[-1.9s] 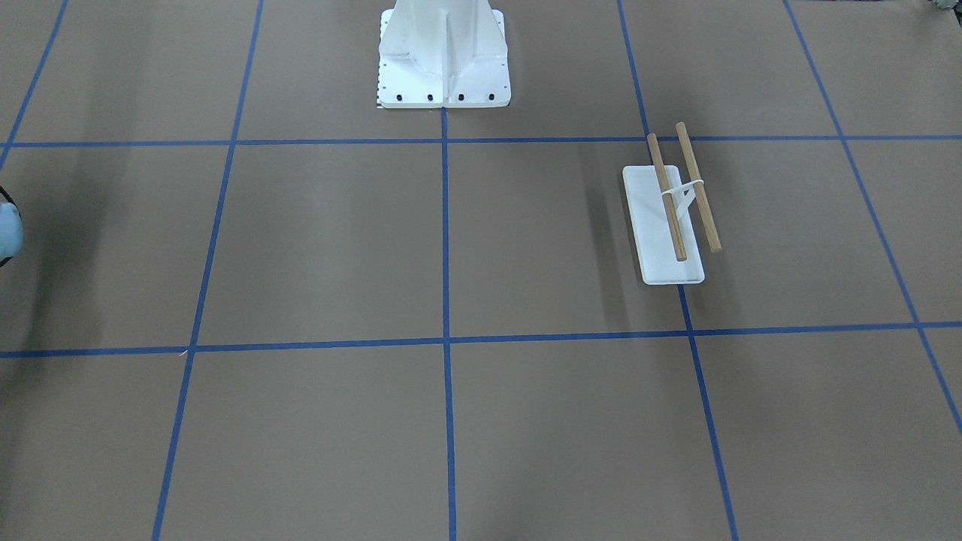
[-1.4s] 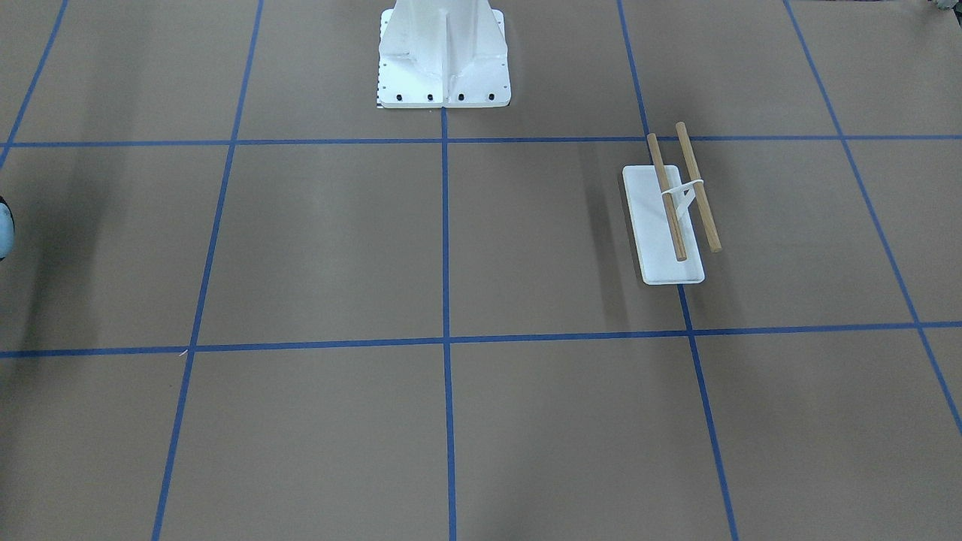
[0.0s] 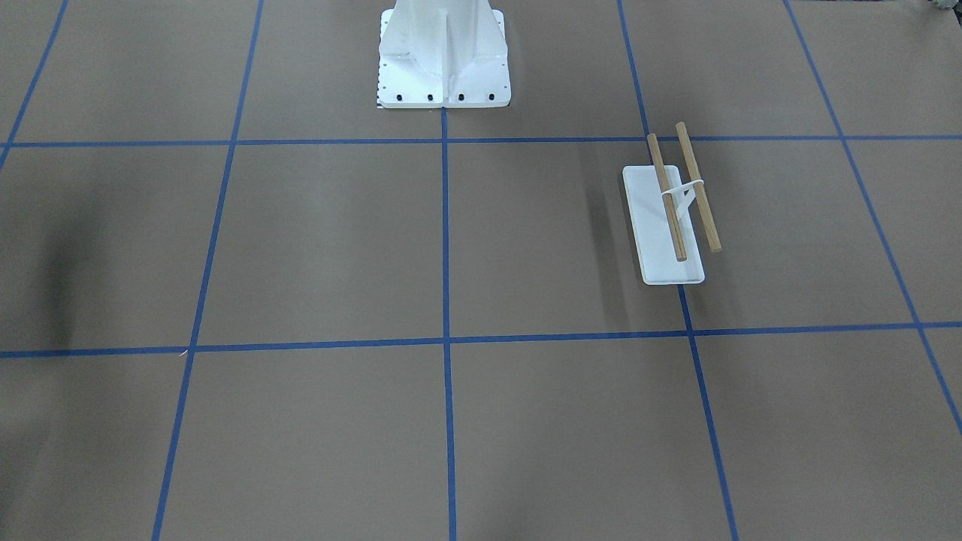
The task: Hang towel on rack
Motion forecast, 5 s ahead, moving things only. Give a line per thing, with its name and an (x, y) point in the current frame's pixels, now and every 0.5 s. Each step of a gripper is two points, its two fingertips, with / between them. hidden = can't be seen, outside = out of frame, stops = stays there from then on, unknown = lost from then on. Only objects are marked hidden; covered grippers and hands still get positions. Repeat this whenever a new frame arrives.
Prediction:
blue and grey towel: hidden hidden (242, 282) (351, 247) (454, 212) (496, 180) (505, 171) (508, 175) stops
robot's left gripper: outside outside (919, 201)/(880, 185) (739, 197)/(707, 188) (626, 175)/(592, 173) (585, 162)/(552, 164) (575, 157)/(545, 162) (566, 151)/(539, 160) (551, 145)/(524, 155) (533, 150)/(515, 158) (521, 153)/(520, 153)
robot's right gripper: outside (58, 318)/(56, 319) (222, 262)/(220, 263) (349, 221)/(347, 222) (450, 173)/(449, 174) (496, 139)/(495, 140) (503, 133)/(502, 134) (504, 134)/(503, 134) (503, 139)/(502, 140) stops

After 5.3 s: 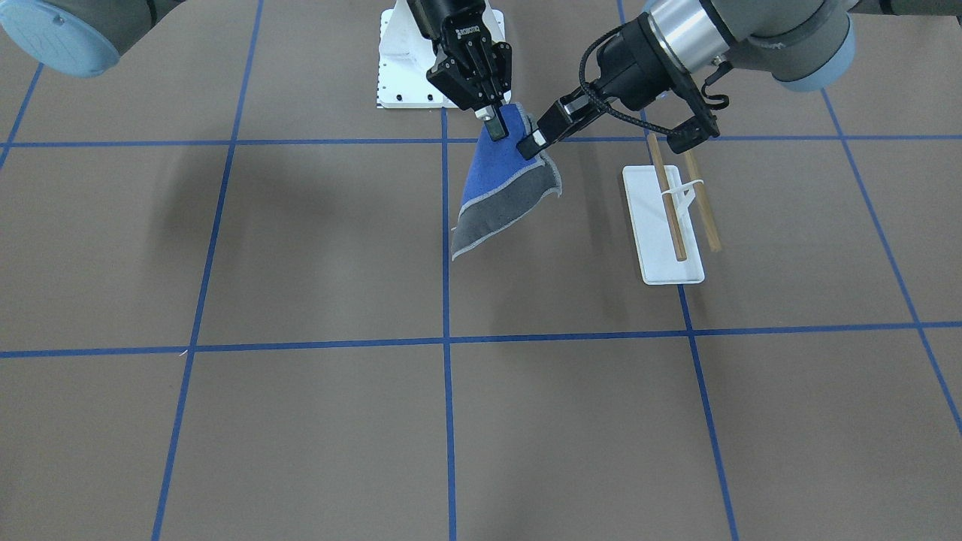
blue and grey towel: (504, 182) (523, 184) (542, 186) (561, 188) (610, 200) (660, 212) (691, 221) (694, 224) (689, 229) (683, 234) (681, 236)
robot's left gripper: (521, 153)/(520, 153) (525, 155)/(524, 155) (542, 161)/(542, 161) (568, 154)/(568, 155) (627, 168)/(626, 168) (681, 185)/(681, 185) (725, 192)/(724, 192) (752, 210)/(751, 210) (771, 214)/(754, 213) (847, 229)/(806, 221) outside/(937, 214)
robot's right gripper: (504, 138)/(503, 139) (514, 127)/(486, 144) (489, 132)/(432, 168) (377, 207)/(309, 242) (258, 283)/(182, 306) (148, 316)/(68, 337) (102, 322)/(21, 344) (77, 327)/outside outside outside outside

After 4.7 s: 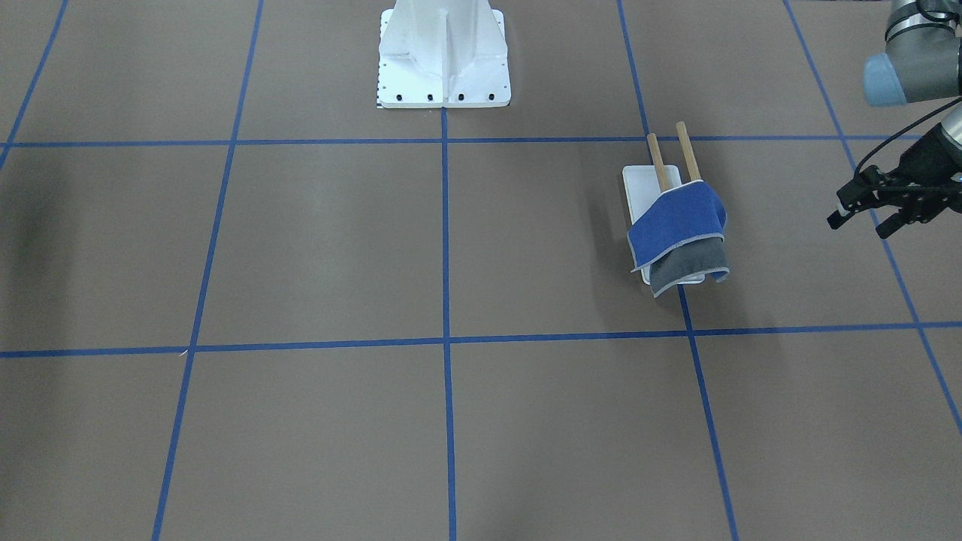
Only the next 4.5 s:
robot's left gripper: (904, 235)/(855, 225) outside outside outside outside outside stops

